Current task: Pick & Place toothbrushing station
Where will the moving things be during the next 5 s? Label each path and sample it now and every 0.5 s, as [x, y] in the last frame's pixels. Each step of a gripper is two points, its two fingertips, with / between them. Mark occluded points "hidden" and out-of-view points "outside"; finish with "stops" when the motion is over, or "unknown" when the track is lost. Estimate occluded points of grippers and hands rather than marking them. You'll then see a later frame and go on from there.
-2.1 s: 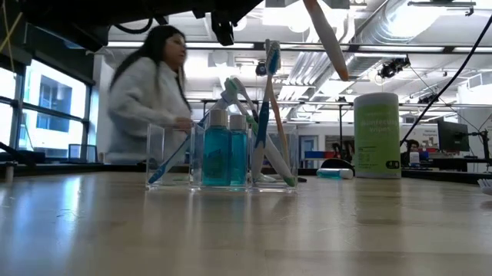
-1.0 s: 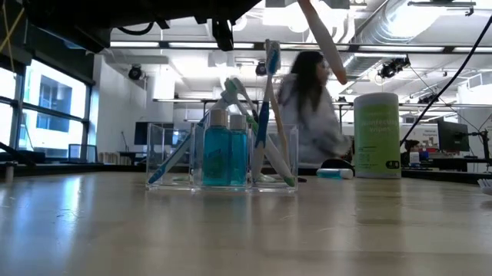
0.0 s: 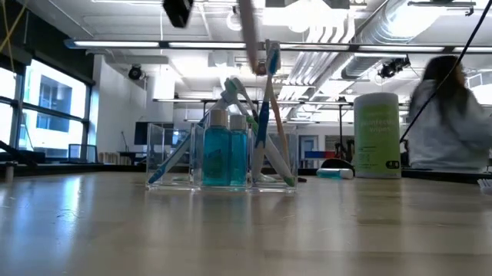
orange and white toothbrush: [246, 6] [159, 27] [168, 50] [175, 99] [173, 106] [172, 107] [173, 111] [179, 124] [184, 136] stops
robot's left gripper: outside outside [184, 24]/[185, 24] [187, 70]/[187, 69] [182, 79]/[183, 79] [182, 80]/[183, 79] [181, 83]/[181, 82] [178, 92]/[179, 91] [181, 81]/[184, 75] [167, 58]/[169, 54] [142, 44]/[134, 35]
robot's right gripper: outside outside outside outside/[335, 9] outside/[335, 9] outside/[335, 10] outside/[331, 22] [343, 8]/[329, 29] [345, 12]/[331, 32] [357, 73]/[351, 73] [396, 129]/[392, 126]

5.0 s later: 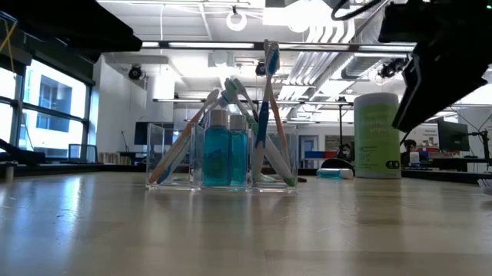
small blue mouthwash bottle: [334, 174] [334, 174] [334, 174] [334, 174] [334, 174] [334, 174] [334, 174] [333, 174] [330, 174] [326, 138] [324, 103]
robot's left gripper: [142, 44]/[134, 35] [141, 43]/[132, 35] [141, 45]/[132, 36] [141, 47]/[132, 37] [138, 55]/[128, 49] stops
robot's right gripper: [396, 129]/[392, 126] [489, 154]/[474, 150] [386, 132]/[394, 124] [344, 144]/[359, 139] [335, 160]/[351, 154] [336, 171]/[352, 163] [336, 174]/[351, 167] [336, 181]/[351, 174] [345, 183]/[350, 180] [344, 160]/[348, 157] [331, 77]/[331, 74]

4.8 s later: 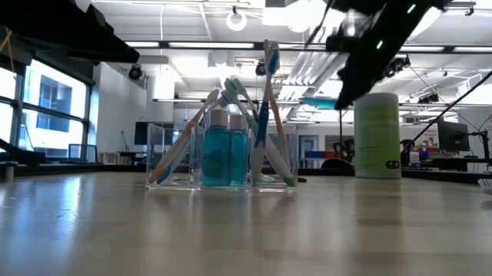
small blue mouthwash bottle: [324, 103] hidden hidden hidden [220, 3] [220, 2] [220, 4] [220, 8] [220, 15] [219, 17] [217, 12]
robot's left gripper: [138, 56]/[128, 50] [144, 59]/[136, 53] [129, 55]/[115, 45] outside [202, 5]/outside [219, 0]/outside [224, 27]/outside [227, 30]/outside [230, 32]/[230, 12] [227, 27]/[226, 14] [223, 14]/[221, 3]
robot's right gripper: [338, 112]/[341, 109] [306, 21]/[304, 12] [266, 5]/outside outside [244, 13]/outside [246, 21]/[240, 5] [245, 18]/[239, 3] [244, 21]/[238, 6] [245, 23]/[238, 7] [252, 19]/outside [312, 51]/[315, 40]

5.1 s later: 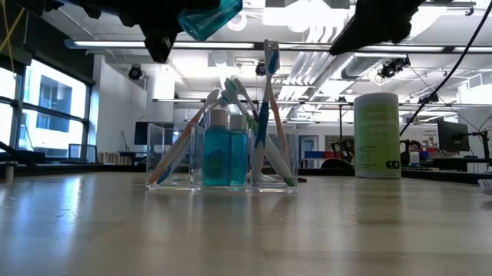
small blue mouthwash bottle: [216, 11] [214, 10] [215, 7] [216, 6] [215, 5] [215, 7] [226, 25] [232, 55] [238, 85] [241, 109] [239, 126]
robot's left gripper: [222, 16]/[221, 6] [220, 15]/[219, 7] [221, 11]/[220, 2] [222, 6]/outside [222, 7]/outside [222, 8]/outside [216, 5]/outside [215, 2]/outside [214, 4]/outside stops
robot's right gripper: [328, 53]/[332, 45] [336, 56]/[343, 58] outside outside outside outside [240, 6]/[238, 13] [247, 39]/[245, 40] [241, 89]/[239, 88] [243, 93]/[241, 92] [241, 94]/[240, 95]

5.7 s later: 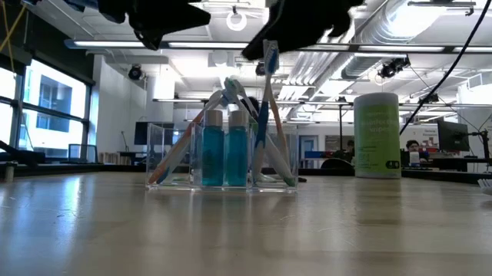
orange and white toothbrush: [185, 137] [185, 137] [185, 137] [185, 137] [185, 137] [185, 137] [185, 137] [185, 137] [185, 137] [186, 137] [196, 138]
small blue mouthwash bottle: [238, 149] [238, 149] [238, 149] [238, 149] [238, 149] [238, 149] [238, 149] [238, 149] [238, 149] [238, 149] [248, 150]
dark red and white toothbrush: [487, 187] [487, 187] [487, 187] [487, 187] [487, 187] [460, 177] [359, 88] [296, 42] [284, 59] [286, 96] [294, 113]
clear plastic organizer: [221, 157] [221, 157] [221, 157] [221, 157] [221, 157] [221, 157] [221, 157] [221, 157] [221, 157] [222, 157] [233, 157]
labelled blue mouthwash bottle: [213, 149] [213, 149] [213, 149] [213, 149] [213, 149] [213, 149] [213, 149] [213, 149] [213, 149] [213, 149] [225, 149]
robot's left gripper: [211, 17]/outside [204, 16]/outside [200, 27]/[190, 8] [201, 26]/[191, 6] [201, 27]/[192, 7] [201, 26]/[192, 7] [208, 30]/[201, 11] [208, 30]/[200, 11] [207, 30]/[200, 11] [207, 30]/[200, 11] [206, 33]/[198, 15]
robot's right gripper: [246, 62]/[243, 60] [371, 69]/[354, 73] outside/[485, 132] outside outside [468, 199]/[467, 199] [330, 78]/[329, 78] outside [285, 6]/[285, 7] [280, 44]/[280, 45] [291, 71]/[292, 71]

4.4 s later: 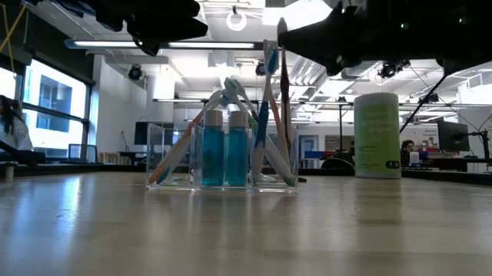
orange and white toothbrush: [185, 137] [191, 137] [203, 138] [208, 139] stops
small blue mouthwash bottle: [238, 149] [244, 149] [257, 150] [263, 150] stops
dark red and white toothbrush: [285, 90] [292, 112] [303, 113] [312, 113] [314, 114] [312, 117] [315, 117] stops
clear plastic organizer: [221, 157] [229, 157] [242, 157] [249, 158] stops
light blue toothbrush: [194, 136] [199, 136] [211, 137] [216, 137] stops
labelled blue mouthwash bottle: [213, 149] [220, 149] [234, 150] [241, 150] stops
robot's left gripper: [207, 30]/[200, 11] [206, 33]/[198, 15] [206, 32]/[198, 14] [206, 32]/[198, 14] [206, 32]/[198, 14] [206, 33]/[199, 16] [207, 36]/[202, 20] [180, 66]/[184, 63] [185, 136]/[193, 132] [217, 160]/[224, 154] [215, 173]/[224, 168]
robot's right gripper: [280, 38]/[280, 38] [289, 70]/[289, 70] [307, 67]/[307, 67] [318, 74]/[318, 75] [315, 73]/[316, 75] [296, 58]/[298, 67] [296, 15]/[296, 27] outside outside/[319, 9] outside/[319, 12] [324, 0]/[319, 13]

